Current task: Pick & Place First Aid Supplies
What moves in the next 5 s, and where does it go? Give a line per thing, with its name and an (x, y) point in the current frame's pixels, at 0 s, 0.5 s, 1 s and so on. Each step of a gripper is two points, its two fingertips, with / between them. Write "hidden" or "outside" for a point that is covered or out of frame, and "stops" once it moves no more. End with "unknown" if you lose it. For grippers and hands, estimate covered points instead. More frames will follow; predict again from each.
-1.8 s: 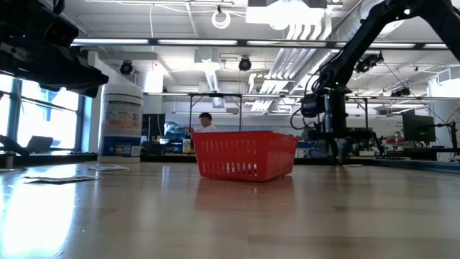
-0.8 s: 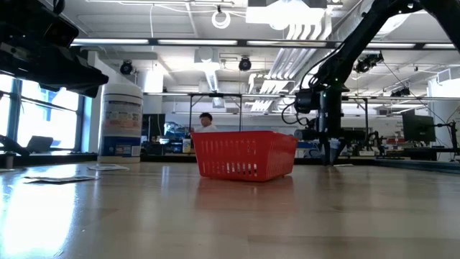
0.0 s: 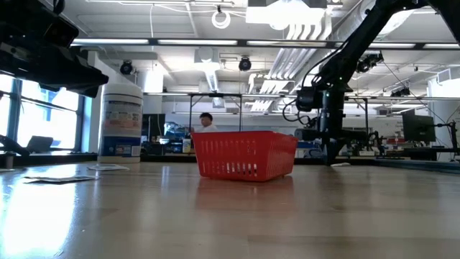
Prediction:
small white packet: (340, 165) (341, 165) (342, 166) (342, 166) (342, 166) (342, 166) (330, 160) (279, 130) (229, 101) (224, 130) hidden
robot's right gripper: (336, 174)/(336, 174) (320, 158)/(321, 158) (333, 154)/(338, 153) (330, 164)/(339, 163) (333, 166)/(341, 165) (333, 172)/(341, 171) (335, 173)/(337, 172) (317, 154)/(317, 154) (221, 91)/(221, 91) (216, 123)/(216, 123) (222, 123)/(225, 124)

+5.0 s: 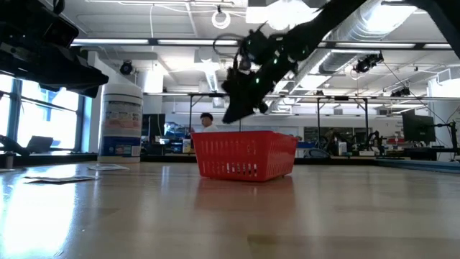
robot's right gripper: (222, 123)/(225, 124) (273, 84)/(272, 88) outside outside outside outside outside outside outside/(453, 137) outside outside/(450, 228)

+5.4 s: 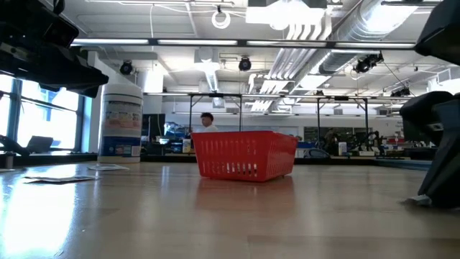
flat white sachet: (431, 201) (352, 127) (221, 77) (219, 115) (221, 136) hidden hidden hidden hidden hidden hidden
robot's left gripper: (106, 84)/(104, 84) (106, 84)/(104, 83) (106, 84)/(104, 83) (106, 84)/(104, 84) (106, 84)/(104, 84) (114, 56)/(113, 55) (125, 50)/(124, 48) (130, 124)/(130, 123) (104, 149)/(107, 149) (98, 151)/(108, 148) (105, 165)/(113, 163)
robot's right gripper: (434, 226)/(431, 225) (336, 131)/(336, 131) (201, 70)/(201, 70) (218, 126)/(218, 126) (210, 99)/(214, 101) (188, 63)/(189, 65) (201, 62)/(204, 64) (200, 65)/(202, 67) (197, 58)/(200, 61) (192, 50)/(196, 54) (191, 50)/(195, 54)

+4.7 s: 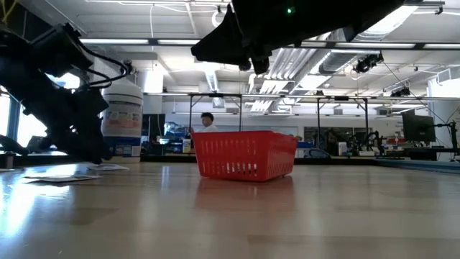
white packet with dark label: (108, 168) (107, 168) (106, 168) (105, 168) (105, 168) (105, 168) (106, 168) (115, 157) (130, 139) (170, 103) (217, 117)
robot's left gripper: (100, 159)/(110, 156) (104, 170)/(110, 169) (107, 169)/(110, 169) (103, 170)/(110, 168) (97, 173)/(104, 171) (96, 174)/(100, 173) (98, 173)/(98, 173) (117, 153)/(117, 153) (137, 121)/(137, 121) (173, 81)/(173, 81) (239, 98)/(239, 98)
robot's right gripper: (192, 51)/(196, 55) (191, 50)/(195, 54) (193, 55)/(196, 59) (194, 60)/(197, 64) (194, 61)/(198, 65) (194, 61)/(198, 65) (194, 61)/(198, 65) (196, 65)/(199, 69) (197, 68)/(201, 70) (235, 36)/(238, 38) (249, 21)/(251, 24)

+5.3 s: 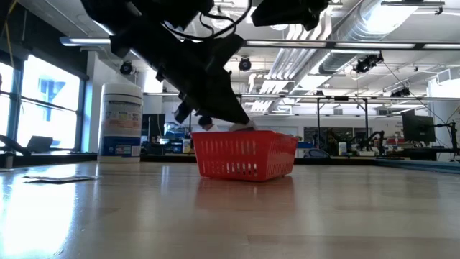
flat printed packet: (61, 178) (61, 178) (61, 178) (61, 178) (61, 178) (61, 178) (60, 175) (80, 177) (83, 177) (86, 177) (90, 177)
robot's left gripper: (248, 125)/(249, 125) (228, 114)/(234, 111) (107, 117)/(107, 115) (40, 152)/(33, 153) (56, 159)/(14, 170) (60, 173)/(15, 190) (50, 186)/(37, 191) (70, 177)/(54, 184) (83, 167)/(64, 174) (76, 173)/(56, 177) (84, 171)/(64, 175)
robot's right gripper: (251, 19)/(253, 22) (232, 22)/(235, 26) (223, 30)/(227, 33) (222, 26)/(225, 30) (222, 26)/(225, 30) (222, 27)/(225, 30) (222, 26)/(225, 30) (222, 26)/(225, 30) (222, 29)/(225, 33) (223, 33)/(226, 36) (223, 37)/(227, 40)

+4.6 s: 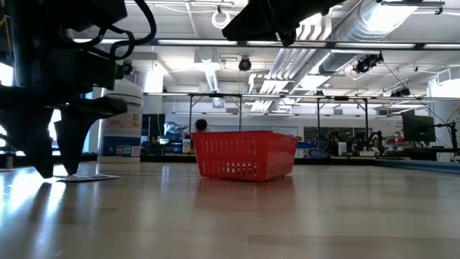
flat printed packet: (86, 177) (90, 177) (94, 176) (103, 176) (117, 174) (174, 142) (242, 110) hidden hidden hidden hidden
robot's left gripper: (72, 174)/(51, 178) (86, 170)/(66, 175) (81, 184)/(61, 189) (86, 188)/(72, 192) (105, 184)/(105, 184) (162, 116)/(162, 116) (240, 111)/(240, 111) (251, 122)/(251, 123) (154, 95)/(146, 94) outside outside
robot's right gripper: (223, 33)/(226, 37) (223, 37)/(227, 40) (223, 37)/(226, 40) (223, 35)/(226, 39) (221, 33)/(224, 37) (231, 42)/(236, 44) (279, 36)/(282, 39) (278, 37)/(281, 41) (277, 38)/(280, 42) (265, 32)/(268, 38) (258, 16)/(261, 23)

